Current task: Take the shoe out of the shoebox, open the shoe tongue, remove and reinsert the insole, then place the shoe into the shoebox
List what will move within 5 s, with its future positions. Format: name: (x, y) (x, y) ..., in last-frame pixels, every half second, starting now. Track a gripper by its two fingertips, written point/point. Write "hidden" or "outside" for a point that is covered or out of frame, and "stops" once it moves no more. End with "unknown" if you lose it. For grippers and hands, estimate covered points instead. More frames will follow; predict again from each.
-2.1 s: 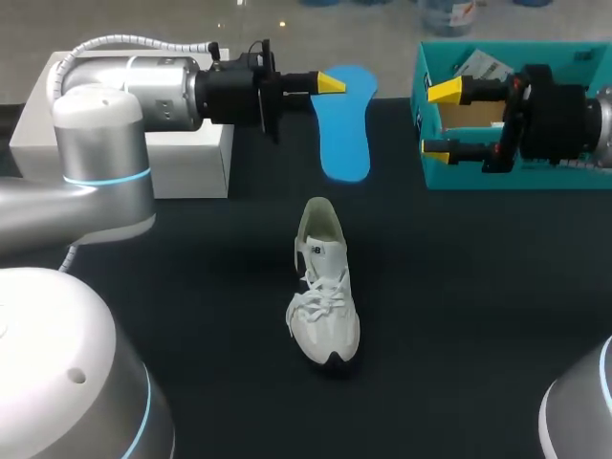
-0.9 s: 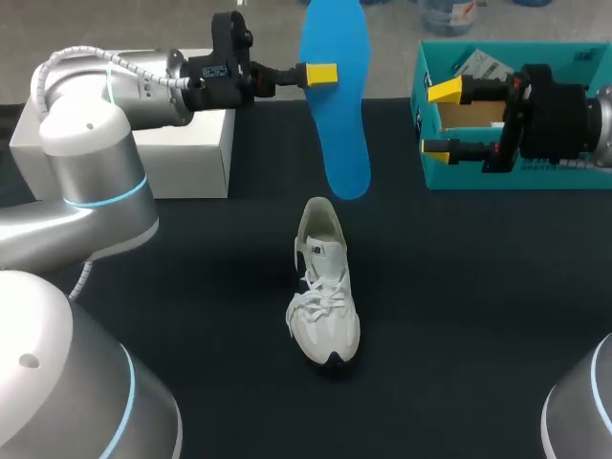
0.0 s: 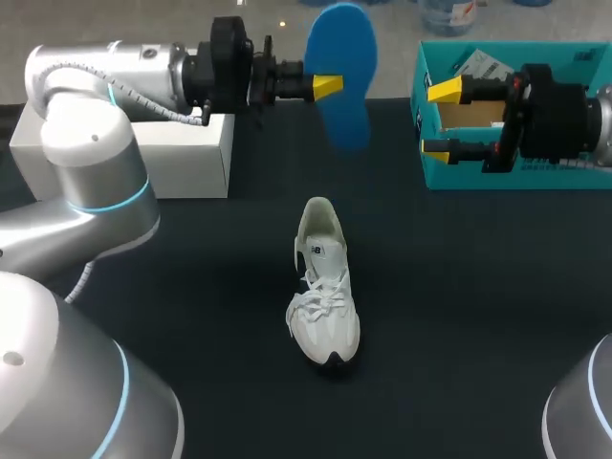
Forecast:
black and blue insole: (341, 75) (338, 74) (334, 77) (340, 90) (351, 98) (361, 95) (365, 98) (380, 95) (381, 88) (382, 81) (379, 65)
robot's left gripper: (342, 77)/(342, 81) (338, 78)/(339, 83) (334, 81)/(335, 86) (341, 92)/(341, 96) (352, 99)/(351, 103) (361, 97)/(361, 101) (367, 100)/(367, 104) (379, 97)/(379, 100) (377, 95)/(376, 99) (356, 75)/(353, 107) (284, 53)/(274, 103)
robot's right gripper: (428, 98)/(423, 144) (427, 98)/(422, 144) (427, 98)/(422, 143) (430, 90)/(425, 137) (412, 82)/(412, 130) (397, 83)/(398, 117) (394, 83)/(395, 112) (384, 90)/(385, 108) (385, 98)/(385, 101) (387, 96)/(387, 98) (390, 72)/(390, 75)

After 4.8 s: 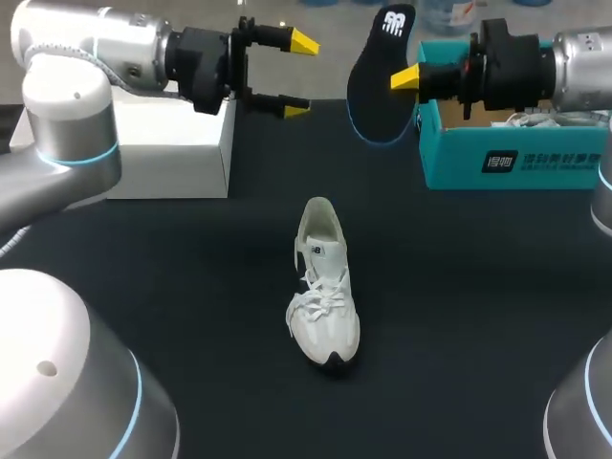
black and blue insole: (382, 77) (375, 46) (364, 19) (354, 16) (332, 40) (316, 62) (311, 83) (306, 131) (301, 158) (304, 160) (317, 156)
robot's left gripper: (314, 53)/(308, 103) (239, 48)/(224, 95) (186, 41)/(170, 80) stops
robot's right gripper: (391, 84)/(391, 86) (383, 51)/(383, 52) (371, 23)/(372, 24) (365, 26)/(366, 27) (339, 45)/(340, 46) (321, 86)/(321, 86) (320, 106)/(320, 106) (313, 154)/(314, 154) (307, 178)/(308, 178) (305, 187)/(306, 187) (326, 175)/(327, 174)

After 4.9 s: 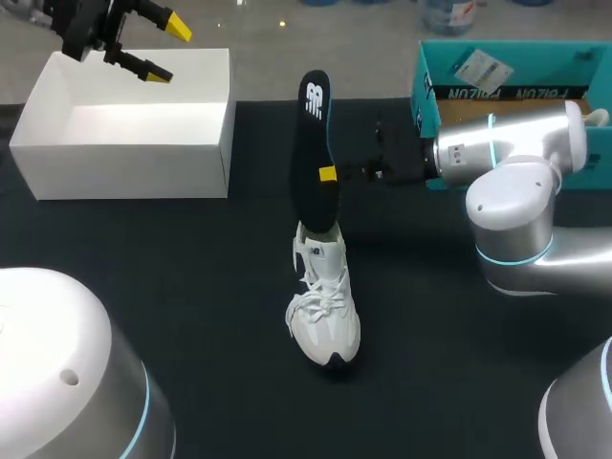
black and blue insole: (315, 154) (324, 165) (328, 164) (321, 158) (316, 171) (317, 181) (317, 192) (317, 206) (318, 208) (318, 200) (320, 206)
robot's right gripper: (320, 175)/(321, 175) (341, 184)/(342, 184) (334, 181)/(335, 181) (327, 175)/(327, 175) (323, 195)/(323, 194) (324, 198)/(325, 198) (323, 214)/(323, 213) (325, 230)/(326, 229) (324, 235)/(325, 234) (326, 223)/(327, 222) (325, 224)/(326, 224)

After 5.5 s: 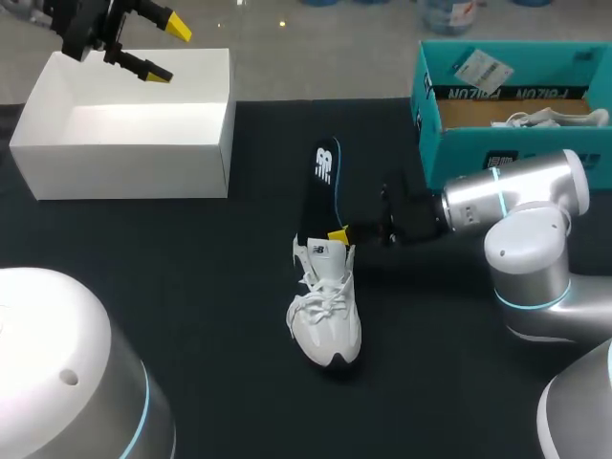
black and blue insole: (321, 216) (323, 221) (322, 221) (323, 227) (323, 233) (323, 239) (322, 246) (321, 254) (320, 261) (320, 267) (321, 271)
robot's right gripper: (330, 241)/(330, 240) (328, 244)/(330, 240) (326, 227)/(329, 223) (326, 217)/(326, 216) (327, 238)/(328, 237) (323, 234)/(328, 227) (322, 221)/(323, 221) (322, 240)/(322, 240) (321, 227)/(324, 224) (322, 236)/(322, 236) (322, 240)/(322, 239)

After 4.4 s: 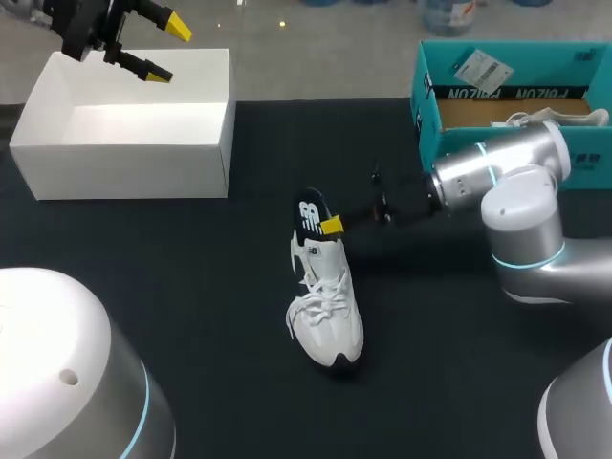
black and blue insole: (320, 266) (321, 270) (322, 274) (323, 278) (325, 282) (326, 284) (327, 282) (328, 282) (328, 282) (328, 282) hidden
robot's right gripper: (322, 231)/(322, 230) (323, 244)/(323, 244) (318, 227)/(320, 223) (313, 222)/(313, 222) (314, 241)/(314, 241) (311, 237)/(312, 235) (310, 217)/(319, 214) (317, 209)/(327, 211) (319, 207)/(319, 207) (313, 217)/(313, 217) (313, 227)/(313, 227)

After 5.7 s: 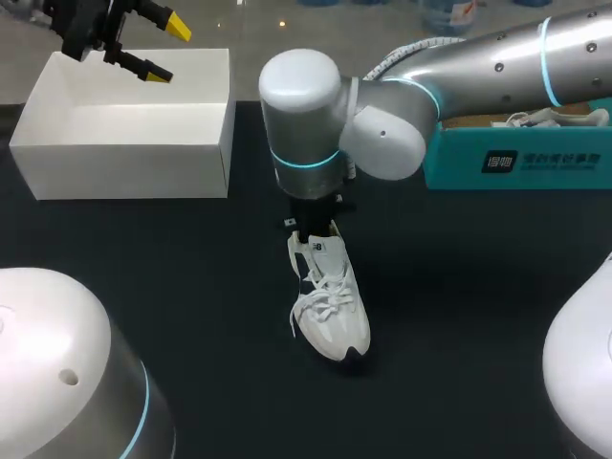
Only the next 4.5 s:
robot's right gripper: (317, 248)/(317, 248) (315, 236)/(315, 236) (317, 246)/(317, 246) (315, 225)/(315, 225) (312, 239)/(312, 239) (313, 238)/(313, 238) (319, 254)/(319, 254) (318, 243)/(318, 243) (319, 247)/(319, 247) (298, 249)/(331, 243)

